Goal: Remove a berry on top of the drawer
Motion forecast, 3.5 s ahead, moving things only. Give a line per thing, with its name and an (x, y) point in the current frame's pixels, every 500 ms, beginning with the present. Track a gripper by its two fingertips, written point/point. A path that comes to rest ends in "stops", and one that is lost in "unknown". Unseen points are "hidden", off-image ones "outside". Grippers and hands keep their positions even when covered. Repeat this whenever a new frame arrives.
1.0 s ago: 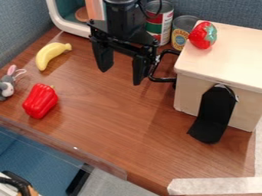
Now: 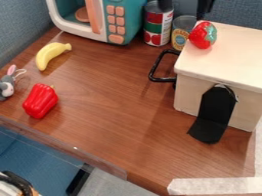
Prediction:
red toy strawberry: (203, 35) (204, 35) (205, 36) (204, 36) (199, 34) (170, 21) (123, 37) (96, 63)
black robot gripper: (165, 11)/(201, 19) (175, 18)/(209, 27) (184, 26)/(218, 35) (190, 32)/(223, 42) (185, 33)/(216, 41) (155, 20)/(185, 26) (110, 37)/(137, 43) (85, 63)/(108, 69)

